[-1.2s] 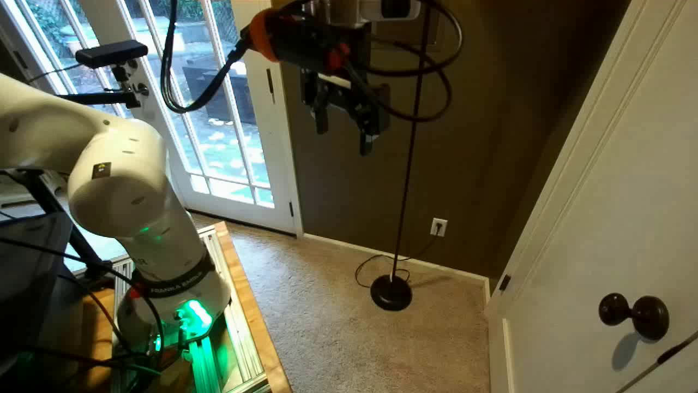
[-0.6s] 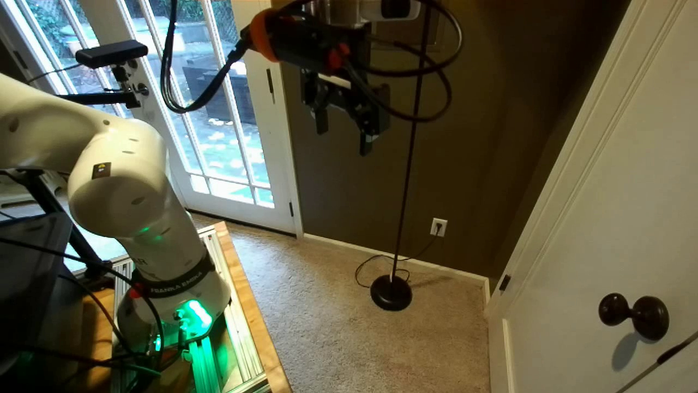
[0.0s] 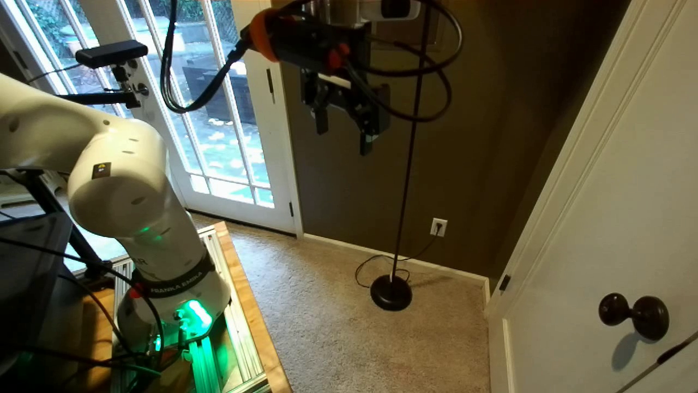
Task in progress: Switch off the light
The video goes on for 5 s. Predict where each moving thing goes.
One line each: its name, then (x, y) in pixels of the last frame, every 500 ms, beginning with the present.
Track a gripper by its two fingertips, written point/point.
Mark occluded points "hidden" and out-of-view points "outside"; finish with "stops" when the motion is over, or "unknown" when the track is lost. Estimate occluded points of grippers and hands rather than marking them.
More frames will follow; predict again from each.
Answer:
gripper: (365, 154)/(326, 135) (432, 127)/(387, 115) (537, 128)/(476, 121) (572, 204)/(522, 174) (572, 206)/(523, 176) (629, 227)/(593, 184) outside outside outside outside outside

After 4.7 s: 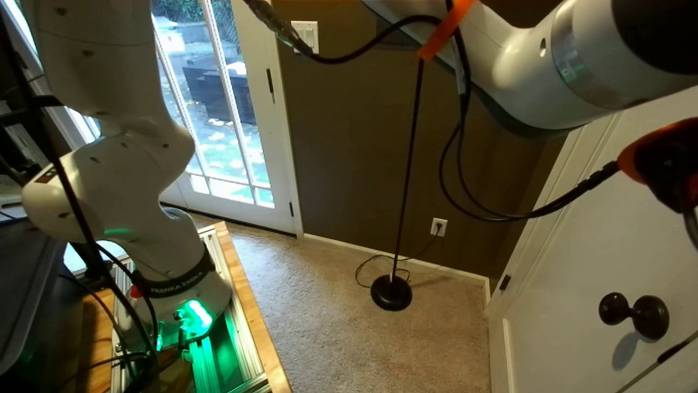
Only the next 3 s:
gripper: outside outside outside outside outside (522, 239)/(498, 205) (473, 218)/(457, 184)

